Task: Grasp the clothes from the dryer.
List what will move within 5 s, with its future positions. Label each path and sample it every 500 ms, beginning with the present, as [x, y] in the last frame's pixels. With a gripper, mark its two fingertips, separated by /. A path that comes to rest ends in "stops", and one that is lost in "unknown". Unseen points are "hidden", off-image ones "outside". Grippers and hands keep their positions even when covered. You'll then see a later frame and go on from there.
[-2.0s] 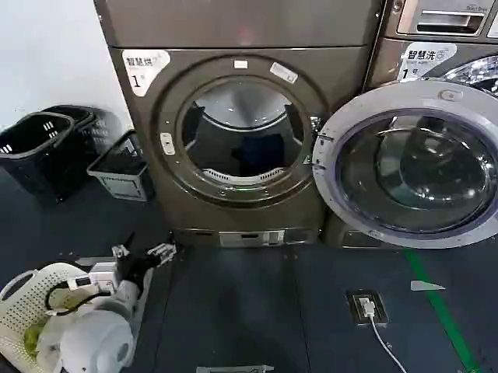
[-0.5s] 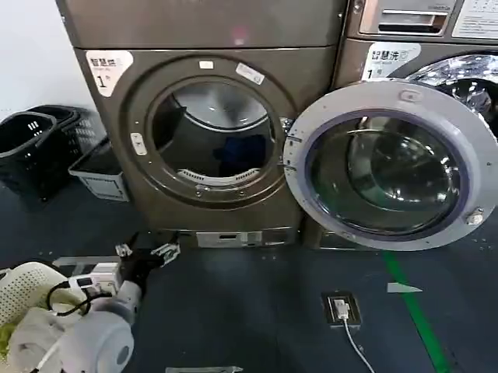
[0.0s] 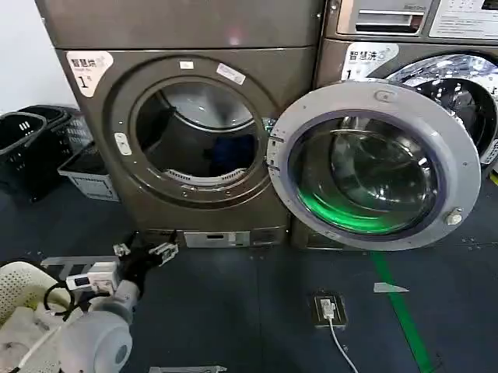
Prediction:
dark blue garment: [231, 155] [225, 155] [224, 156] [223, 161] [223, 169] [223, 176] [222, 184] [222, 191] [220, 200] [219, 205] [221, 216]
robot's left gripper: [146, 228]/[176, 227] [150, 225]/[180, 225] [152, 222]/[182, 222] [153, 219]/[183, 220] stops

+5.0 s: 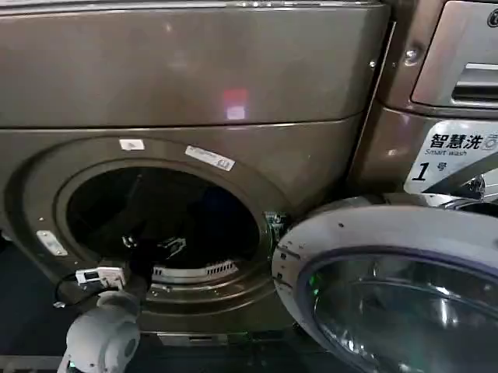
dark blue garment: [221, 216] [221, 223] [222, 230] [223, 237] stops
robot's left gripper: [156, 218]/[185, 220] [163, 215]/[192, 217] [176, 196]/[203, 198] [191, 175]/[216, 177] [202, 163]/[225, 165] [211, 156]/[232, 159] [235, 161]/[253, 171] [249, 186]/[259, 202] [243, 210]/[244, 230] [228, 225]/[226, 244] [220, 240]/[220, 240]

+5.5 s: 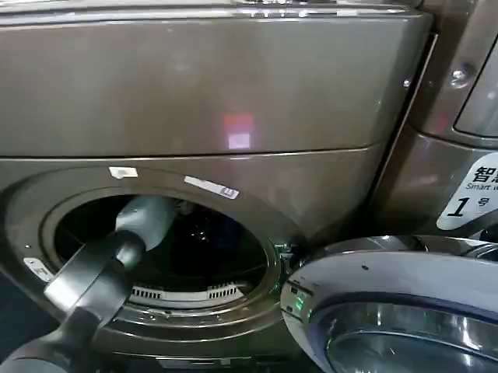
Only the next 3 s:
dark blue garment: [223, 239] [223, 235] [217, 230] [212, 226] [210, 223] [207, 221] [206, 219]
robot's left gripper: [221, 241]/[221, 241] [231, 235]/[231, 235] [249, 201]/[249, 201] [237, 163]/[237, 163] [211, 142]/[211, 142] [196, 143]/[196, 143] [193, 146]/[193, 146]

